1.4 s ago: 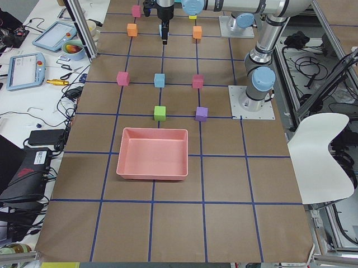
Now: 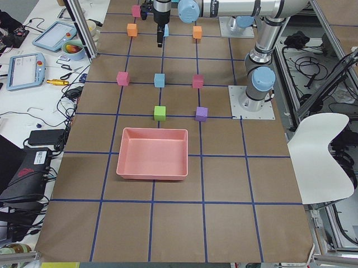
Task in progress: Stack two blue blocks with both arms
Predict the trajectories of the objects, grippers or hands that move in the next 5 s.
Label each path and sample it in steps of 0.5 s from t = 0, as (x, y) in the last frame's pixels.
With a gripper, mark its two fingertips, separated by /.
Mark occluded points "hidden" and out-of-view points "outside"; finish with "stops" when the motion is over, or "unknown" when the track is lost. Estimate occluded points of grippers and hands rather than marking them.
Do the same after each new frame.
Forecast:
light blue block: (159, 80) (159, 80) (159, 80) (159, 80) (159, 80) (159, 80) (159, 80) (157, 78) (153, 73) (149, 68) (145, 64)
light blue block: (164, 30) hidden hidden hidden hidden (153, 24) (143, 33) (135, 42) (134, 48) (133, 53) (133, 53)
right gripper: (160, 47)/(160, 43) (160, 58)/(160, 54) (160, 70)/(160, 66) (160, 77)/(160, 72) (161, 80)/(161, 75) (162, 83)/(162, 78) (162, 83)/(162, 78) (160, 80)/(159, 76) (156, 75)/(155, 70) (152, 70)/(150, 65) (148, 66)/(146, 62)
left gripper: outside outside (163, 21)/(163, 18) (161, 22)/(161, 19) (157, 24)/(157, 20) (154, 25)/(154, 22) (143, 34)/(143, 30) (135, 43)/(135, 39) (134, 49)/(134, 45) (133, 52)/(133, 48) (132, 46)/(132, 42)

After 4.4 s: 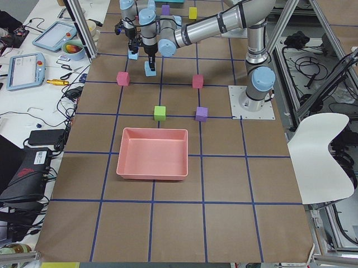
light blue block: (150, 69) (146, 65) (142, 61) (135, 50) (131, 44) stops
right gripper: (153, 71)/(151, 66) (149, 67)/(147, 63) (145, 63)/(143, 58) (138, 52)/(136, 48) (133, 46)/(132, 42) (133, 45)/(131, 41) (132, 45)/(131, 41) (132, 46)/(131, 42) (135, 45)/(134, 41) (144, 42)/(143, 38) (153, 39)/(151, 35)
left gripper: (133, 54)/(133, 50) (133, 47)/(133, 44) (132, 41)/(132, 37) outside outside outside outside outside outside outside outside

